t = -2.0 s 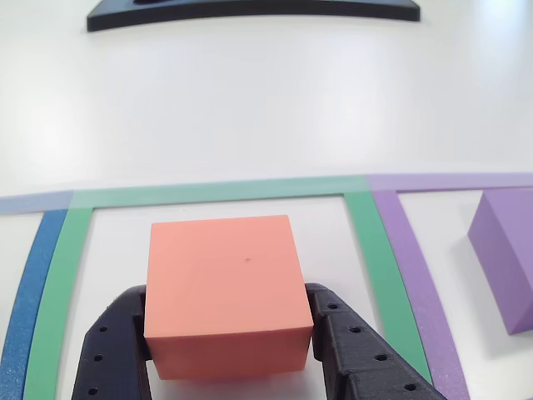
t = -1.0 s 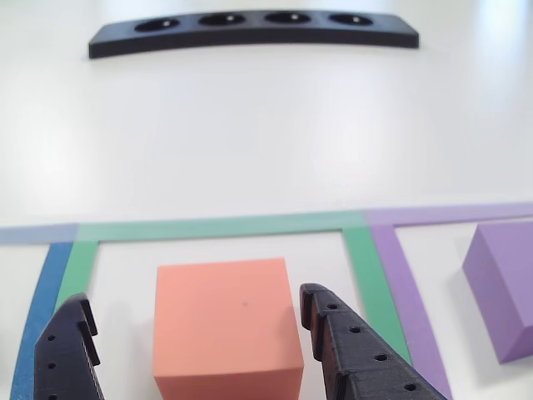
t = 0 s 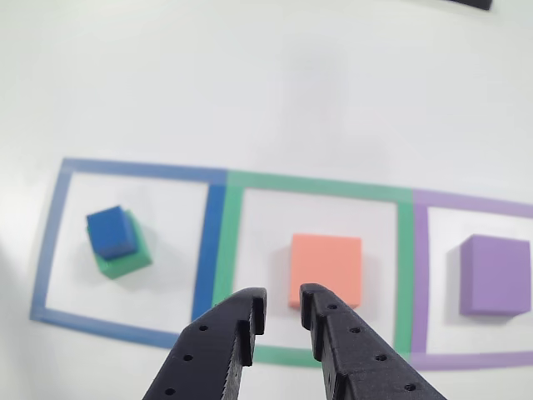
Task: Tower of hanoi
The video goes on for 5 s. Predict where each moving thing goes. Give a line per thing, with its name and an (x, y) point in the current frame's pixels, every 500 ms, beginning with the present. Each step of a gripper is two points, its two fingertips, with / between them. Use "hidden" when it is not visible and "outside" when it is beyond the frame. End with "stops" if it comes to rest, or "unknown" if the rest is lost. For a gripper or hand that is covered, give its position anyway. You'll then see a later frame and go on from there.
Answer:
salmon orange block: (326, 272) (382, 227) (411, 264) (439, 322) (478, 363) (503, 386) (530, 397) hidden hidden hidden hidden
small blue cube: (112, 233) (215, 164) (211, 189) (192, 237) (186, 271) (182, 310) (228, 333) (236, 337) (253, 317) (258, 308) (261, 309)
green block: (119, 245) (215, 177) (211, 207) (194, 262) (189, 303) (186, 346) (227, 371) (234, 374) (251, 358) (256, 353) (261, 367)
black robot gripper: (262, 290)/(304, 287) (262, 290)/(304, 287) (144, 292)/(305, 287) (69, 298)/(304, 287) (48, 302)/(304, 287) (47, 302)/(304, 287) (47, 302)/(304, 287) (47, 302)/(304, 287) (115, 292)/(307, 286) (183, 287)/(306, 286) (212, 287)/(308, 286)

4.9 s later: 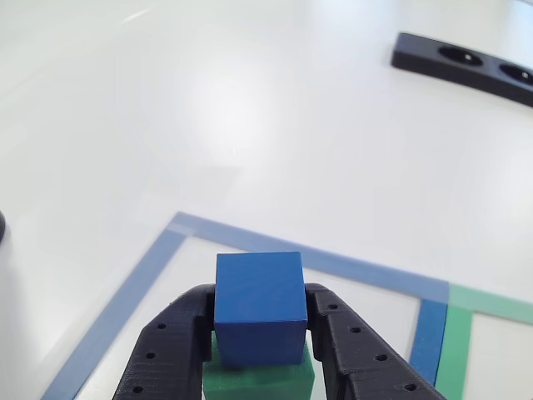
small blue cube: (261, 309) (261, 309) (261, 309) (261, 309) (261, 309) (261, 309) (261, 309) (261, 309) (261, 309) (261, 313) (260, 325)
green block: (258, 359) (271, 398) (185, 380) (92, 327) (22, 333) hidden hidden hidden hidden hidden hidden
black robot gripper: (212, 287)/(308, 286) (212, 287)/(308, 286) (212, 287)/(308, 286) (212, 287)/(308, 286) (212, 287)/(308, 286) (212, 287)/(308, 286) (212, 287)/(308, 286) (212, 287)/(308, 286) (212, 287)/(308, 286) (187, 287)/(307, 286) (119, 291)/(305, 286)

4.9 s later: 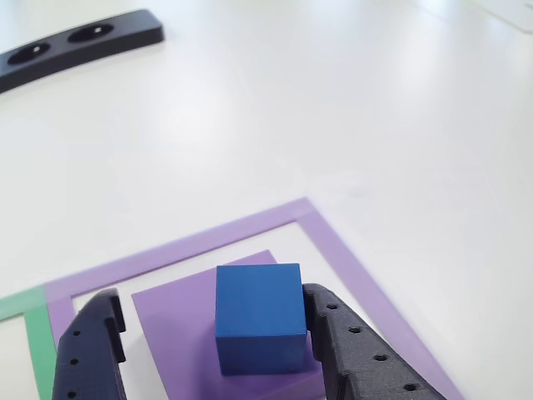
salmon orange block: hidden (8, 398) (146, 282) (271, 191) (336, 220) (393, 314) (446, 354) (490, 361) (511, 366) hidden hidden
small blue cube: (261, 319) (256, 351) (359, 255) (452, 187) (492, 220) hidden hidden hidden hidden hidden hidden
green block: hidden hidden hidden (98, 188) (155, 191) (165, 268) (172, 297) (175, 297) (193, 313) (228, 334) (226, 320)
black robot gripper: (114, 291)/(306, 286) (139, 289)/(304, 287) (208, 290)/(304, 287) (234, 290)/(304, 287) (107, 292)/(304, 287) (46, 304)/(304, 287) (22, 309)/(304, 287) (22, 309)/(304, 287) (22, 309)/(304, 287) (22, 309)/(304, 287) (29, 307)/(304, 287)

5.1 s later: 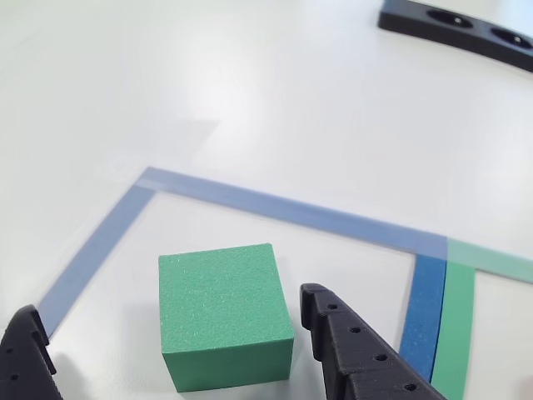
salmon orange block: hidden hidden hidden hidden hidden hidden (286, 267) (274, 296) (260, 331) (246, 367) (243, 357)
small blue cube: hidden hidden hidden hidden hidden hidden (459, 264) (477, 279) (500, 297) (523, 315) (531, 306)
green block: (226, 317) (226, 320) (242, 318) stops
black robot gripper: (31, 307)/(304, 287) (112, 292)/(304, 287) (167, 287)/(307, 286) (177, 287)/(308, 286) stops

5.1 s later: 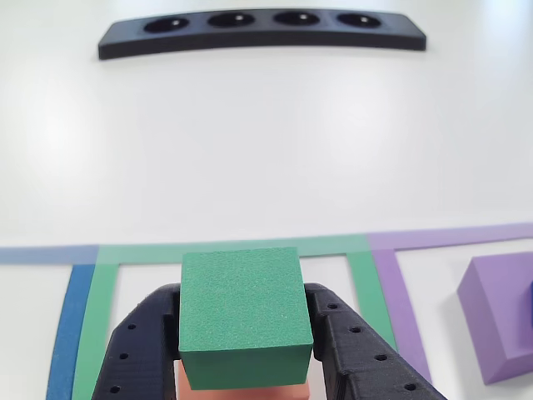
salmon orange block: (243, 354) (250, 359) (249, 365) (248, 363) (248, 358) (245, 358) (237, 376) (227, 379) (175, 310) (94, 255) (46, 308)
small blue cube: (531, 304) hidden hidden hidden hidden hidden hidden (504, 351) (397, 255) (261, 170) (212, 196)
green block: (246, 317) (246, 317) (246, 317) (246, 317) (245, 317) (241, 321) (233, 349) (223, 370) (165, 297) (97, 228) hidden
black robot gripper: (177, 287)/(308, 286) (177, 287)/(308, 286) (177, 287)/(308, 286) (177, 287)/(308, 286) (176, 287)/(308, 286) (150, 289)/(306, 286) (95, 294)/(304, 287) (141, 293)/(304, 287) (256, 289)/(304, 287) (234, 291)/(304, 287) (148, 294)/(304, 287)

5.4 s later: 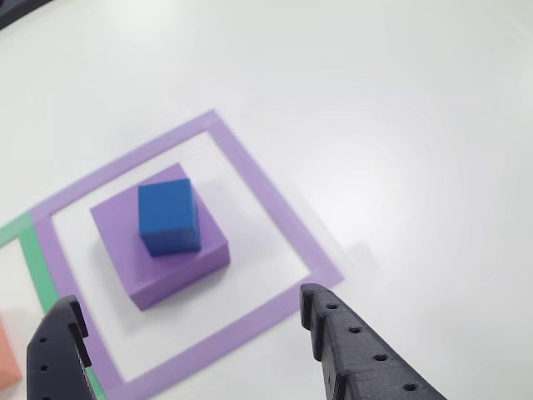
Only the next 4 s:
salmon orange block: (5, 354) hidden hidden hidden hidden hidden hidden hidden (71, 392)
small blue cube: (169, 217) (198, 252) (227, 286) (245, 306) (231, 313) (246, 323) (260, 327) stops
black robot gripper: (73, 297)/(304, 287) (82, 295)/(304, 287) (91, 294)/(304, 287) (99, 293)/(304, 287) (140, 289)/(304, 287) (193, 287)/(305, 286) (213, 287)/(306, 286) stops

